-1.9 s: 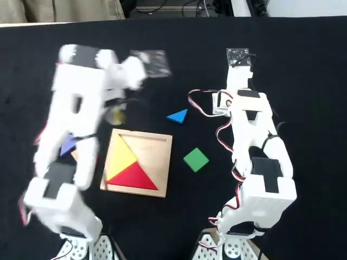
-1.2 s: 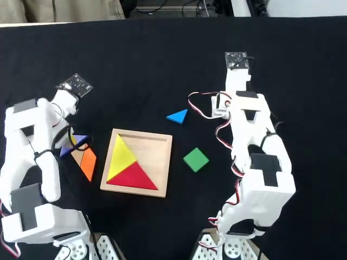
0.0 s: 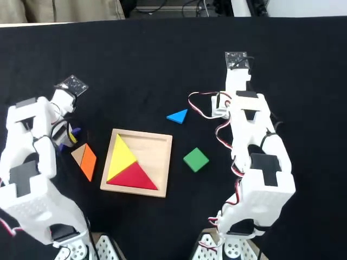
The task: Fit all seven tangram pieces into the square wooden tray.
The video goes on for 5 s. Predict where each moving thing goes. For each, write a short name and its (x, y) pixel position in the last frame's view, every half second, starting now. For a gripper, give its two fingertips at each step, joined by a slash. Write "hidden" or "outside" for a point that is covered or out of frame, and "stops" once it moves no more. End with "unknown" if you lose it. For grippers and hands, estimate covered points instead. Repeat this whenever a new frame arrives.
purple triangle: (67, 136) (97, 131) (127, 126) (156, 153) (154, 154) (154, 152) (153, 152) (154, 151) (155, 150) (156, 151) (158, 149)
left gripper: (75, 144)/(62, 133) (98, 139)/(91, 126) (120, 134)/(120, 119) (151, 158)/(154, 143) (149, 161)/(150, 144) (146, 162)/(144, 144) (134, 156)/(132, 144) (139, 154)/(135, 145) (143, 151)/(138, 145) (144, 159)/(140, 154) (148, 167)/(145, 162)
right gripper: (233, 119)/(241, 119) (244, 117)/(251, 118) (254, 115)/(262, 117) (262, 116)/(269, 119) stops

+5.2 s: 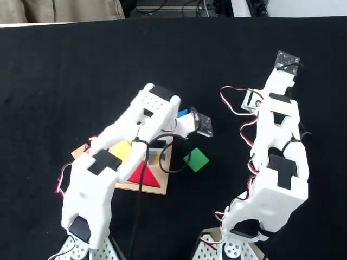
purple triangle: (159, 147) (161, 146) (161, 144) (161, 144) (161, 144) (161, 144) (151, 146) stops
small tan triangle: (79, 154) (79, 154) (79, 154) (79, 154) (79, 154) (79, 154) (79, 154) (79, 154) (79, 154) hidden (69, 149)
large yellow triangle: (121, 156) (123, 155) (124, 155) (124, 155) (124, 155) (124, 155) (115, 161) stops
large red triangle: (136, 175) (138, 175) (138, 174) (137, 174) (137, 174) (137, 174) (130, 179) stops
left gripper: (153, 165)/(149, 160) (150, 171)/(146, 166) (148, 174)/(144, 169) (132, 153)/(126, 149) (92, 136)/(84, 134) (55, 168)/(48, 170) (59, 170)/(51, 172) (70, 168)/(60, 170) (81, 166)/(72, 166) (79, 164)/(72, 164) (55, 162)/(48, 163)
right gripper: (260, 116)/(267, 119) (260, 116)/(267, 118) (259, 115)/(266, 118) (250, 116)/(258, 117) (222, 122)/(229, 122) (182, 138)/(188, 136) (167, 142)/(173, 139) (189, 128)/(196, 126) (199, 140)/(208, 137) (186, 144)/(196, 139) (129, 162)/(139, 151)

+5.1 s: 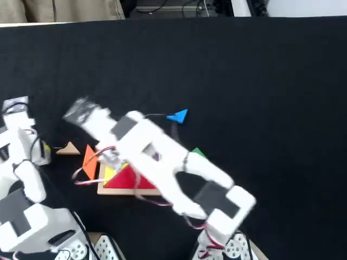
orange parallelogram: (90, 163) (90, 163) hidden hidden hidden hidden hidden hidden hidden (85, 152) hidden
small tan triangle: (69, 149) hidden hidden hidden hidden hidden hidden hidden hidden (62, 154) (62, 154)
left gripper: (49, 162)/(42, 162) (14, 184)/(6, 186) (7, 197)/(2, 199) (11, 202)/(4, 205) (12, 202)/(5, 205) (12, 202)/(5, 205) (13, 201)/(6, 204) stops
right gripper: (115, 166)/(125, 154) (83, 173)/(93, 158) (84, 175)/(95, 160) (86, 177)/(97, 161) (89, 172)/(98, 158) (93, 172)/(98, 157) (89, 171)/(93, 154) (90, 165)/(93, 150) (90, 159)/(93, 146) (90, 153)/(92, 141) (87, 158)/(93, 146)

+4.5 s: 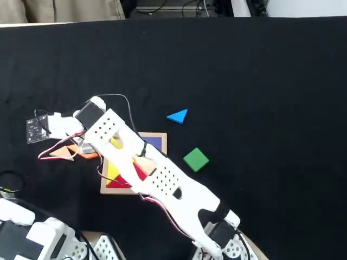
orange parallelogram: (85, 152) hidden hidden hidden (94, 115) (128, 134) (146, 156) (149, 162) (148, 164) (148, 166) (148, 167)
left gripper: (15, 200)/(8, 203) (15, 200)/(8, 203) (15, 200)/(8, 203) (15, 200)/(8, 203) (17, 198)/(9, 201) (25, 188)/(18, 192) (23, 187)/(16, 191) (17, 185)/(9, 189) (35, 173)/(26, 177) (53, 161)/(43, 165) (66, 153)/(55, 158)
right gripper: (90, 153)/(92, 141) (87, 158)/(93, 146) (85, 162)/(93, 150) (87, 161)/(94, 149) (94, 129)/(102, 117) (125, 139)/(135, 127) (144, 160)/(153, 149) (145, 166)/(155, 155) (145, 168)/(155, 157) (145, 170)/(155, 159) (145, 172)/(155, 160)

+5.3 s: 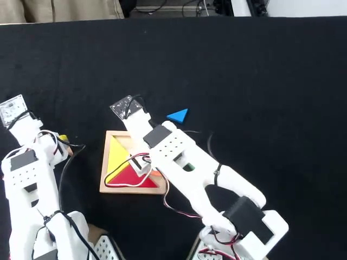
orange parallelogram: (148, 167) (148, 166) (148, 165) (148, 165) (154, 168) stops
right gripper: (145, 172)/(155, 160) (140, 165)/(155, 155) (143, 154)/(156, 145) (144, 156)/(157, 147) (149, 159)/(158, 152) (147, 169)/(156, 161) (144, 176)/(153, 167) (141, 181)/(149, 171) (146, 174)/(153, 166) (144, 165)/(152, 157) (143, 171)/(151, 162)

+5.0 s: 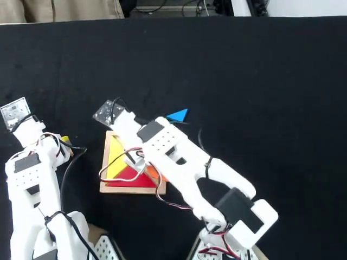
left gripper: (70, 154)/(59, 159) (70, 154)/(59, 159) (70, 154)/(59, 159) (72, 154)/(59, 158) (80, 146)/(63, 152) (71, 146)/(51, 148) (65, 153)/(46, 149) (58, 150)/(42, 146) (50, 145)/(36, 141) (63, 147)/(41, 144) (74, 149)/(47, 153)
right gripper: (143, 171)/(151, 162) (144, 166)/(152, 158) (145, 162)/(154, 153) (145, 162)/(154, 154) (161, 161)/(170, 154) (177, 159)/(187, 153) stops

